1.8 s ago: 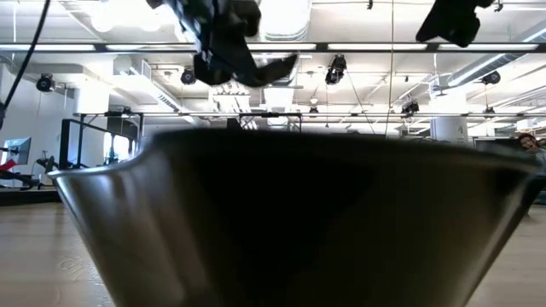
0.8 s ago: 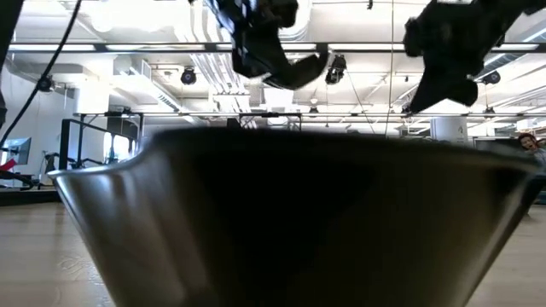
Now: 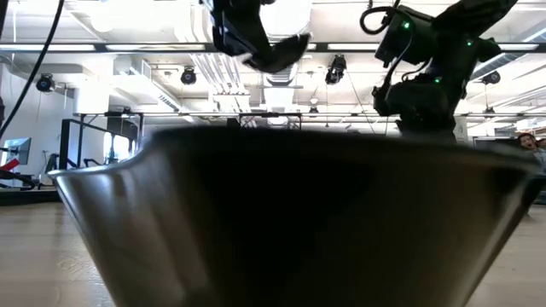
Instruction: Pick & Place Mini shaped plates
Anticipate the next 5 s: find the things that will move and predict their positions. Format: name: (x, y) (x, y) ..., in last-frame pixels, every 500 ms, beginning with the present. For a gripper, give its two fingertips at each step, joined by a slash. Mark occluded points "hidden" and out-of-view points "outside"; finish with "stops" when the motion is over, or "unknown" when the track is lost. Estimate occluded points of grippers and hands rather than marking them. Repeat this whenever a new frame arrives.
robot's left gripper: (269, 58)/(269, 58) (312, 112)/(312, 112) (324, 156)/(324, 156) (325, 154)/(325, 154) (322, 156)/(325, 153) (322, 147)/(325, 143) (318, 150)/(318, 144) (306, 171)/(306, 167) (314, 178)/(315, 177) (306, 179)/(306, 176) (308, 185)/(308, 182)
robot's right gripper: (398, 176)/(398, 176) (398, 133)/(398, 133) (400, 111)/(400, 111) stops

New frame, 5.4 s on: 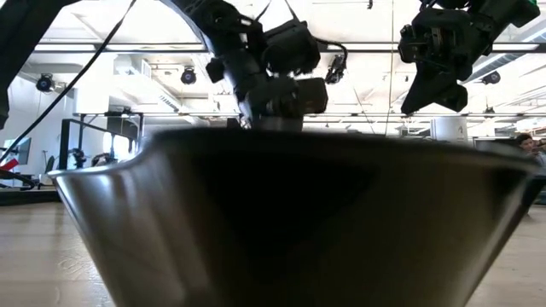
robot's left gripper: (308, 177)/(308, 173) (334, 170)/(338, 168) (323, 196)/(327, 195) (293, 200)/(295, 200) (262, 182)/(263, 181) (249, 166)/(257, 163) (263, 180)/(271, 177) (258, 188)/(267, 185) (266, 186)/(274, 182) (266, 183)/(275, 179) (261, 191)/(269, 188)
robot's right gripper: (402, 112)/(402, 112) (402, 111)/(402, 112) (402, 107)/(402, 107) (402, 107)/(402, 107) (402, 107)/(402, 107) (403, 100)/(403, 100) (408, 72)/(408, 72) (419, 43)/(419, 43) (427, 30)/(426, 30) stops

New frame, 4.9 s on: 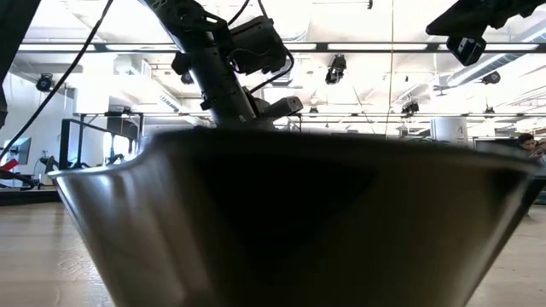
small black curved plate: hidden hidden hidden hidden (260, 136) (197, 113) hidden hidden hidden hidden hidden
robot's left gripper: (265, 184)/(273, 181) (267, 195)/(275, 191) (267, 195)/(275, 192) (271, 193)/(271, 193) (246, 138)/(246, 138) (167, 101)/(167, 101) (163, 129)/(163, 129) (186, 169)/(186, 169) (193, 185)/(193, 185) (191, 186)/(192, 186) (191, 172)/(195, 171)

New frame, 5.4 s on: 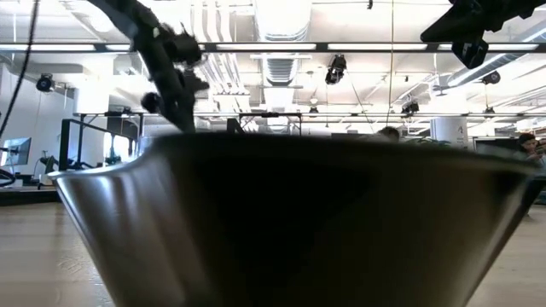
small black angular plate: hidden hidden hidden hidden hidden hidden hidden hidden hidden (382, 137) (321, 101)
robot's left gripper: (188, 133)/(192, 131) (180, 70)/(184, 67) (144, 45)/(147, 38) (123, 47)/(122, 40) (126, 40)/(124, 33) (127, 40)/(125, 33) (128, 40)/(125, 33) (128, 40)/(125, 33) (127, 40)/(124, 33) (141, 34)/(139, 28) (215, 8)/(217, 2)
robot's right gripper: (420, 39)/(420, 39) (431, 58)/(431, 58) (446, 66)/(446, 66) (490, 124)/(490, 124) (506, 147)/(506, 147) (498, 160)/(500, 161) (497, 188)/(507, 189) (492, 201)/(500, 202) (491, 210)/(492, 210) (404, 151)/(404, 151) (323, 99)/(323, 99)

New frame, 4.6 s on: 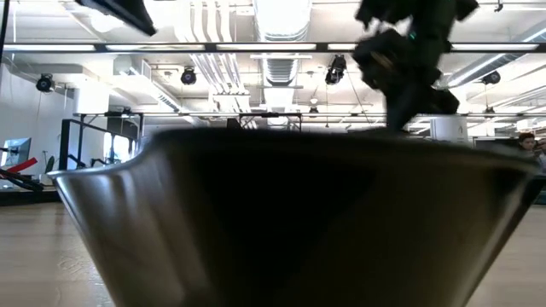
small black angular plate: (382, 137) (306, 92) (292, 64) (289, 60) (287, 59) (284, 58) (271, 59) (252, 63) (224, 78) (182, 112) (148, 139)
robot's left gripper: (156, 27)/(155, 21) (226, 13)/(228, 7) (245, 42)/(249, 38) (263, 40)/(268, 37) (265, 52)/(269, 49) (265, 55)/(268, 53) (267, 54)/(268, 54) (261, 50)/(261, 50) (196, 58)/(196, 58) (136, 89)/(136, 89) (131, 147)/(131, 147)
robot's right gripper: (385, 137)/(385, 137) (312, 94)/(312, 94) (296, 66)/(296, 66) (294, 62)/(295, 62) (292, 59)/(292, 59) (289, 57)/(289, 57) (290, 55)/(291, 57) (297, 7)/(301, 18) outside outside outside

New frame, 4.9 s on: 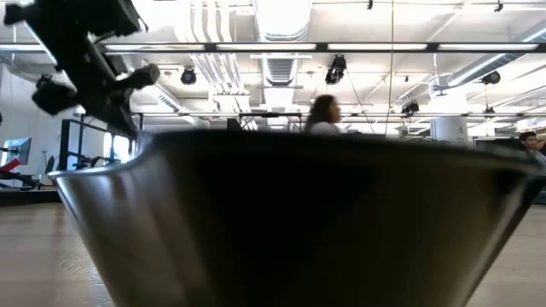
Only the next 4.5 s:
robot's left gripper: (133, 134)/(133, 134) (138, 172)/(138, 172) (140, 182)/(140, 182) (138, 196)/(138, 196) (141, 198)/(141, 198) (143, 199)/(143, 199) (139, 200)/(146, 197) (144, 190)/(151, 187) (141, 173)/(147, 169) (97, 123)/(97, 115)

